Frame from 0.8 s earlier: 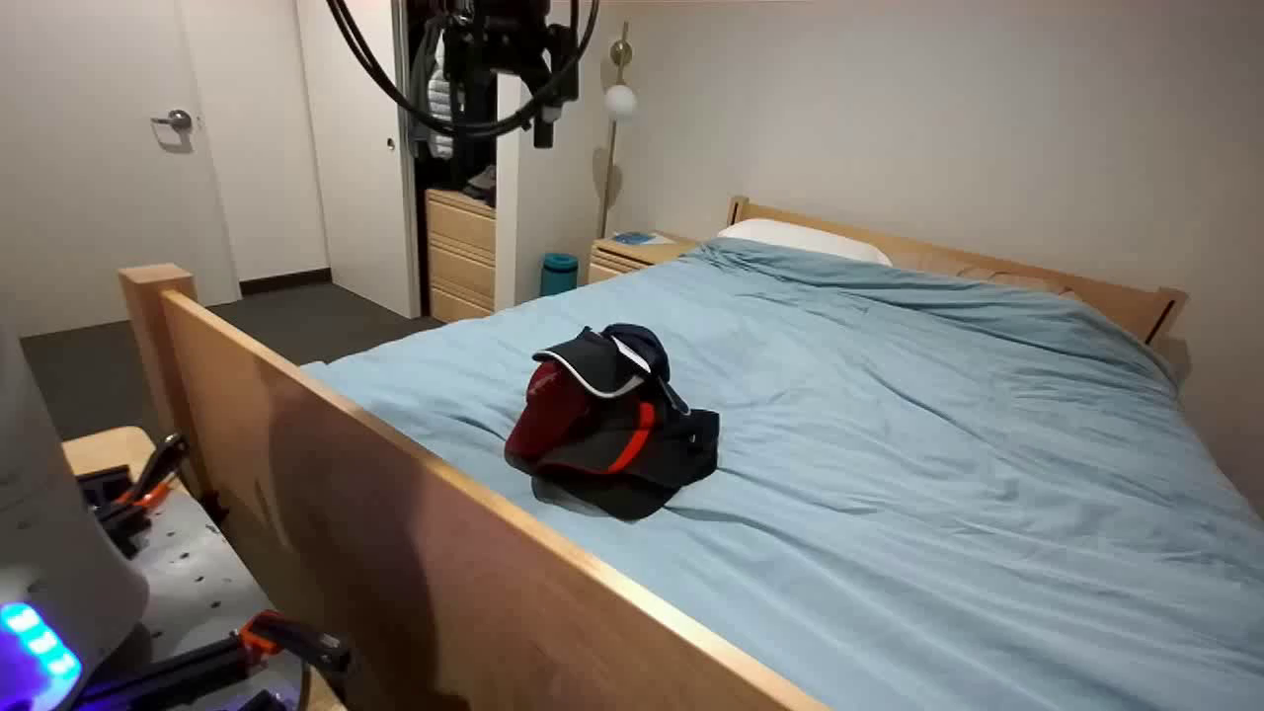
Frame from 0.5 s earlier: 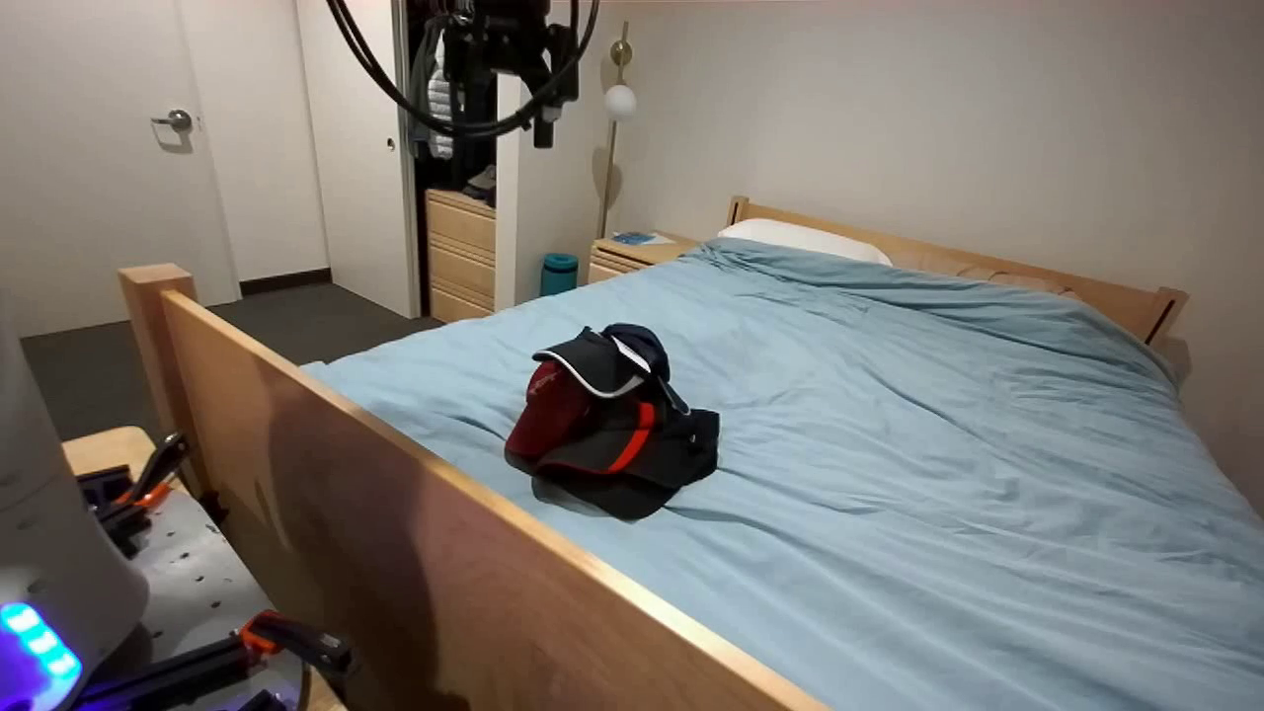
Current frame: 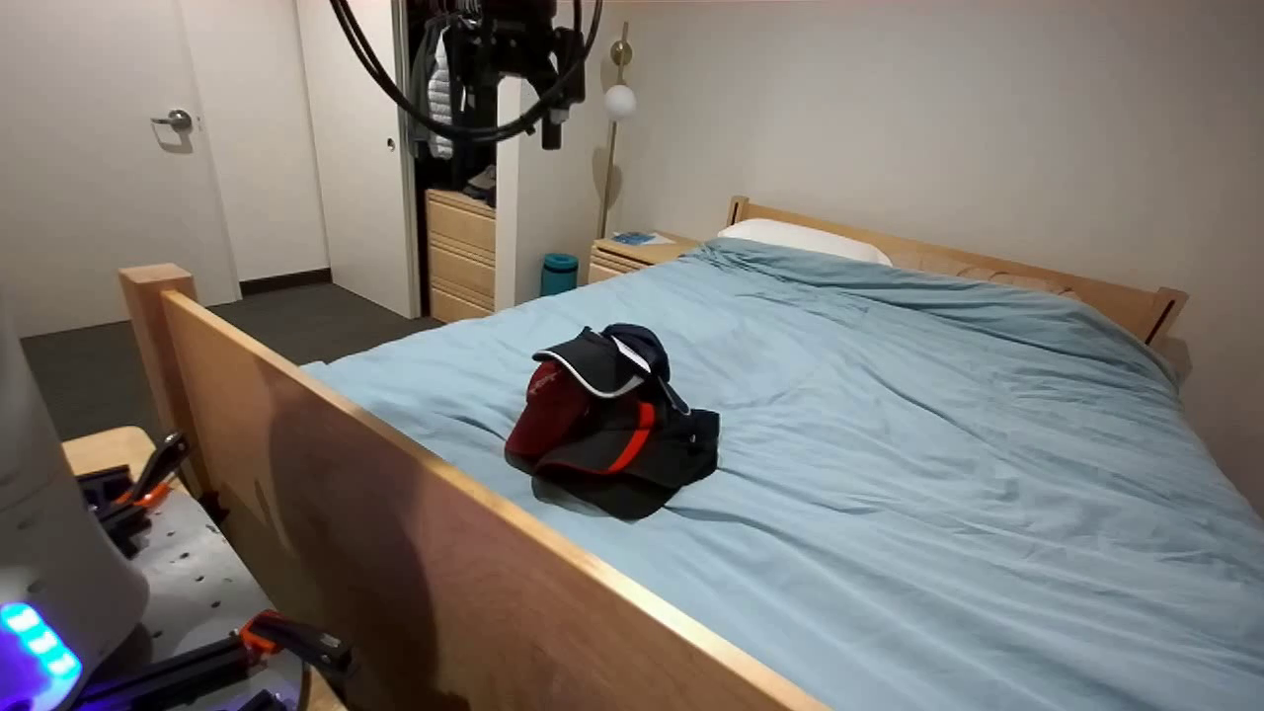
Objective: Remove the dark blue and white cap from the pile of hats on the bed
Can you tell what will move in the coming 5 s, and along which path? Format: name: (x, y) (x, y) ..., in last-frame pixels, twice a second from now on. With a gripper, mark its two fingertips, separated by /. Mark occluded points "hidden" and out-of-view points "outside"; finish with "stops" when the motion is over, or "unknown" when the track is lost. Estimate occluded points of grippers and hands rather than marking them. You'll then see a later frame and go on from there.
gripper: (549, 149)/(489, 137) (603, 208)/(556, 192) (640, 261)/(608, 237) (654, 276)/(625, 251) (648, 289)/(622, 262) (647, 320)/(627, 290) (645, 338)/(634, 307) (639, 320)/(635, 291) (621, 316)/(621, 288) (639, 334)/(634, 303) (638, 345)/(631, 317)

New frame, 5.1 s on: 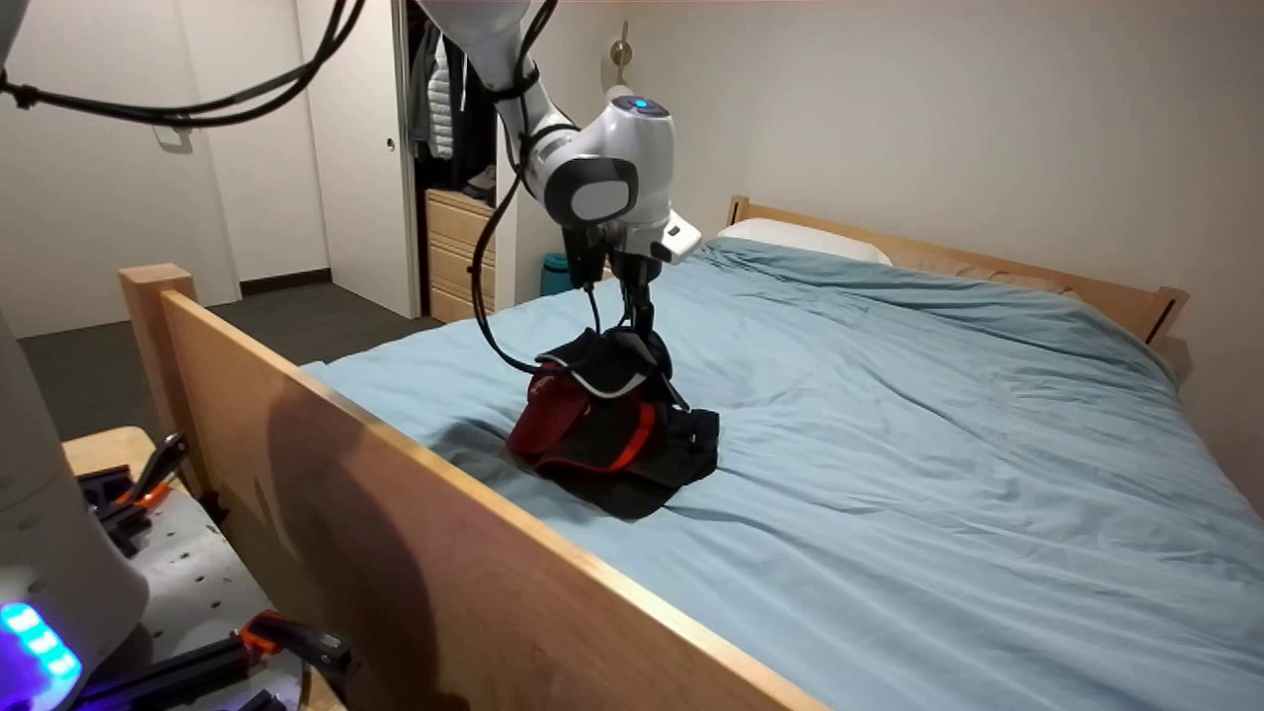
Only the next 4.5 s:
dark blue cap: (634, 365) (636, 360) (638, 332) (599, 286) (570, 282) (520, 312) (479, 342) (490, 354) (506, 360) (510, 365)
gripper: (637, 344)/(630, 318) (635, 334)/(632, 325) (637, 305)/(636, 303) (596, 248)/(595, 247) (565, 243)/(565, 242) (499, 256)/(498, 255) (475, 308)/(474, 307) (507, 345)/(494, 327) (542, 323)/(514, 294) (576, 291)/(542, 275)

